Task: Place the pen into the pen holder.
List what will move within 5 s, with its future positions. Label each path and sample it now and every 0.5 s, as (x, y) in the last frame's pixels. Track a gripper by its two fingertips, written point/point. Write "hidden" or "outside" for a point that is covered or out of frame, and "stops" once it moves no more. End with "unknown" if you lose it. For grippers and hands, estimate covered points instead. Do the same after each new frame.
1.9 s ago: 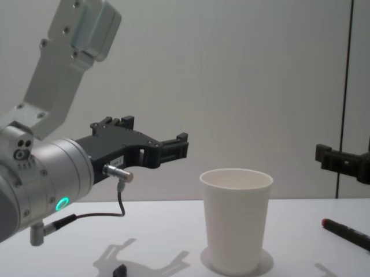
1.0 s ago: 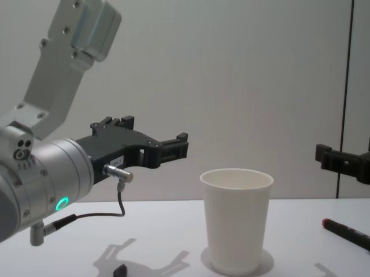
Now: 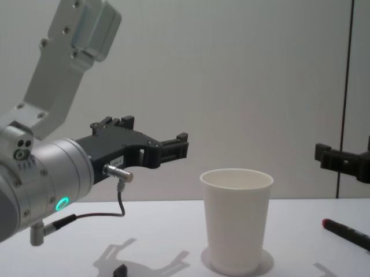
right gripper: (320, 152)/(369, 144) (324, 143)/(369, 136) (329, 145)/(368, 141) (320, 159)/(361, 151) (314, 178)/(356, 168) (313, 200)/(355, 188) (315, 219)/(356, 205) (315, 228)/(356, 214) (315, 230)/(355, 217) (316, 230)/(354, 217) (318, 230)/(352, 218)

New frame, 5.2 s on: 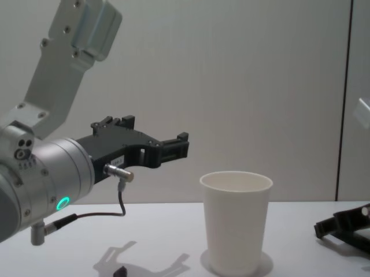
right gripper: (319, 230)/(351, 218) (320, 230)/(348, 219) (322, 230)/(345, 220) (324, 230)/(342, 221) (326, 230)/(339, 222) (327, 229)/(337, 222) stops

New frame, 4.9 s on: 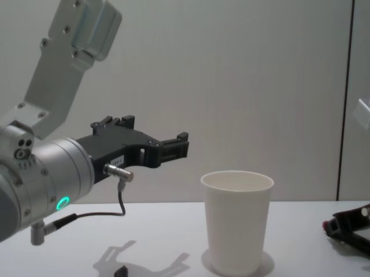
black marker with red ends: (358, 242) (358, 242) (356, 242) (354, 220) (352, 185) (329, 142) (292, 100) (255, 57) (242, 80) (230, 103) (232, 120)
right gripper: (328, 229)/(335, 223) (328, 229)/(335, 223) (324, 226)/(331, 220) (322, 198)/(330, 192) (321, 157)/(330, 152) (300, 108)/(310, 104) (265, 62)/(276, 58) (231, 15)/(242, 11) (218, 39)/(229, 35) (205, 63)/(217, 59) (210, 81)/(221, 78)

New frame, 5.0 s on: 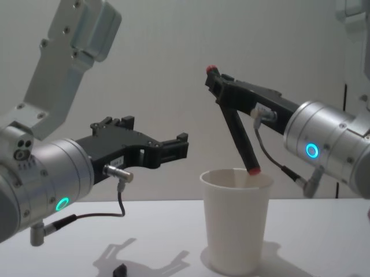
black marker with red ends: (232, 120) (231, 133) (232, 142) (233, 144) (225, 172) (238, 197) (246, 199) (254, 201) (258, 199) stops
right gripper: (210, 81)/(221, 78) (209, 95)/(220, 92) (210, 104)/(221, 101) (211, 105)/(224, 103) (207, 104)/(230, 106) (198, 103)/(239, 108) (197, 102)/(245, 109) (240, 91)/(287, 98) (318, 90)/(367, 96) outside outside

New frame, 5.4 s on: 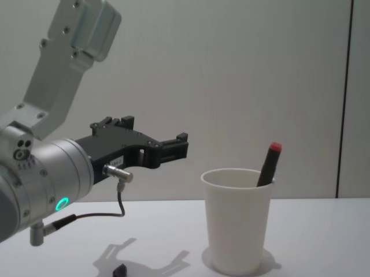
black marker with red ends: (257, 201) (247, 203) (237, 205) (227, 207) stops
left gripper: (128, 123)/(183, 141) (110, 158)/(167, 174) (92, 193)/(151, 207) (73, 227)/(136, 240) (81, 251)/(145, 264) (89, 269)/(153, 275) (92, 276)/(157, 276) (92, 276)/(158, 276) (92, 276)/(158, 276) (93, 276)/(156, 276) (95, 276)/(153, 276)

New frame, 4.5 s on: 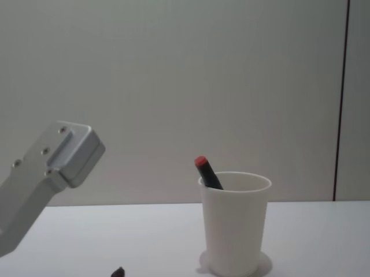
black pen: (118, 274) (118, 274) (118, 274) (118, 274) (118, 274) (120, 274) (126, 274) (137, 274) (141, 274) (136, 274) (121, 272)
left gripper: (93, 276)/(156, 276) (96, 276)/(153, 276) (99, 276)/(149, 276) (102, 276)/(145, 276) (105, 276)/(141, 276) (109, 276)/(137, 276) (112, 276)/(134, 276) (115, 276)/(130, 276) (116, 276)/(129, 276) (110, 276)/(123, 276) (94, 276)/(107, 276)

